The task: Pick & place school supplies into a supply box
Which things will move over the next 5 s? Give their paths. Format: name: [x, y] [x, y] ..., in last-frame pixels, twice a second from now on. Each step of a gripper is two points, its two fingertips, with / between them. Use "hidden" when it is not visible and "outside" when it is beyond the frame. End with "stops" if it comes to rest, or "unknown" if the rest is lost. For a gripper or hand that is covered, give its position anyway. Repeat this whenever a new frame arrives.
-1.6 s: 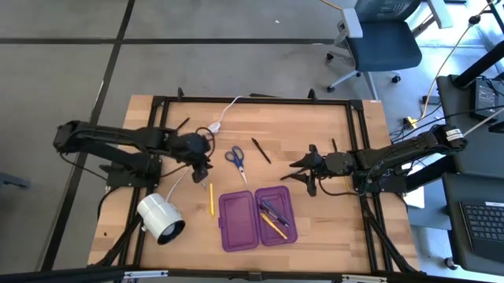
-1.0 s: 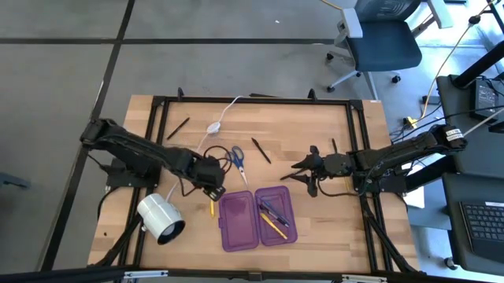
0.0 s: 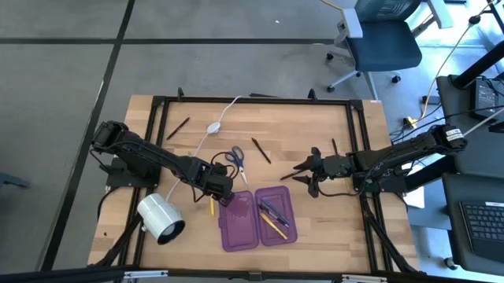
robot's left gripper: [218, 191]/[222, 194] [218, 190]/[226, 195] [209, 191]/[218, 194] [206, 197]/[216, 200] [206, 206]/[216, 208] [206, 204]/[216, 207] [207, 206]/[216, 209] [209, 207]/[213, 209] [210, 207]/[212, 208] [208, 202]/[211, 203] [237, 200]/[238, 202]

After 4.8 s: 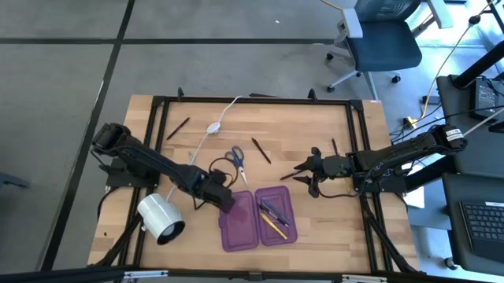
yellow pencil: hidden hidden hidden [263, 194] [273, 207] [273, 214] [273, 214] [275, 213] [277, 211] [279, 209] [282, 206]
robot's left gripper: [221, 198]/[223, 199] [249, 200]/[249, 203] [255, 191]/[255, 193] [264, 188]/[262, 190] [272, 199]/[270, 201] [271, 204]/[269, 205] [269, 207]/[267, 209] [270, 204]/[267, 206] [271, 204]/[265, 210] [262, 180]/[259, 190] [242, 174]/[240, 184]
robot's right gripper: [293, 178]/[294, 169] [293, 178]/[294, 169] [292, 177]/[293, 168] [291, 180]/[292, 172] [295, 184]/[297, 177] stops

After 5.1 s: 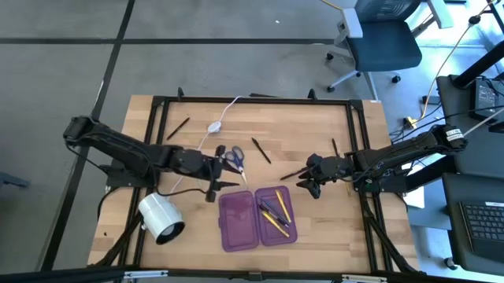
robot's left gripper: [242, 174]/[240, 184] [240, 178]/[238, 188] [233, 172]/[231, 183] [222, 159]/[221, 170] [208, 145]/[208, 156] [203, 146]/[203, 156] [198, 141]/[198, 151] stops
robot's right gripper: [296, 185]/[299, 178] [296, 185]/[299, 178] [296, 184]/[298, 177] [291, 171]/[295, 164] [314, 151]/[322, 147] [321, 154]/[330, 150] [306, 157]/[311, 150] [307, 172]/[308, 163] [306, 175]/[306, 169] [306, 173]/[306, 171] [303, 177]/[304, 175]

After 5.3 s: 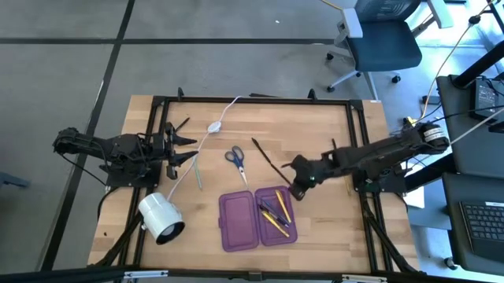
dark red pen: [283, 176] [270, 202] [272, 208] stops
blue-handled scissors: [237, 164] [237, 164] [237, 164] [237, 164] [237, 164] [237, 164] [237, 164] [238, 164] [238, 164] [240, 161] [251, 175]
robot's left gripper: [198, 142]/[199, 151] [198, 143]/[199, 152] [200, 147]/[201, 156] [204, 151]/[205, 159] [212, 161]/[212, 169] [228, 156]/[225, 164] [238, 149]/[235, 155] [236, 151]/[232, 155] [235, 153]/[230, 157] [232, 152]/[230, 154] [247, 164]/[244, 166]
robot's right gripper: [291, 188]/[293, 186] [278, 215]/[280, 213] [281, 220]/[283, 219] [283, 219]/[286, 217] [283, 212]/[288, 207] [293, 193]/[298, 188] [298, 189]/[302, 185] stops

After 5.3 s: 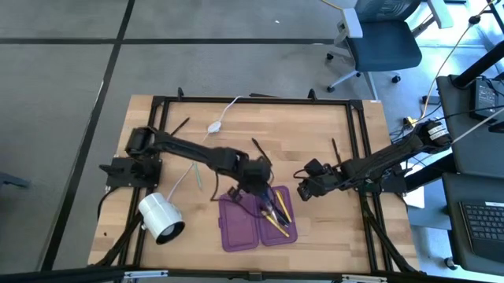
blue-handled scissors: [265, 200] [272, 212] stops
robot's left gripper: [260, 185]/[258, 187] [271, 199]/[268, 201] [266, 197]/[262, 201] [269, 190]/[264, 196] [261, 159]/[258, 166] [244, 151]/[242, 158] [235, 146]/[234, 154] stops
robot's right gripper: [299, 184]/[304, 181] [300, 188]/[305, 184] [301, 189]/[306, 185] [305, 184]/[309, 181] [329, 172]/[336, 169] [332, 163]/[339, 161] [335, 161]/[342, 160] [334, 158]/[341, 157] [334, 157]/[341, 155] stops

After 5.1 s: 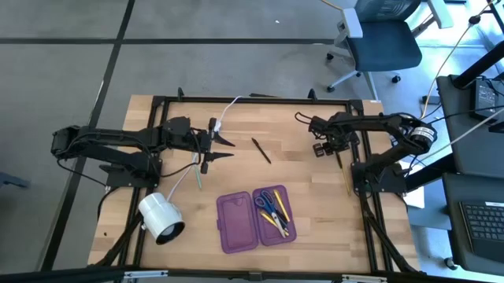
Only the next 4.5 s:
black pen: [337, 153] [337, 153] [335, 155] [325, 162] [315, 169] [296, 176] [277, 201] [273, 215] [275, 219] [276, 221]
robot's right gripper: [332, 154]/[339, 152] [333, 155]/[339, 153] [331, 155]/[332, 155] [322, 163]/[324, 162] [311, 171]/[312, 170] [296, 174]/[298, 173] [271, 197]/[272, 196] [270, 212]/[271, 210] [272, 213]/[274, 210] [279, 206]/[281, 200]

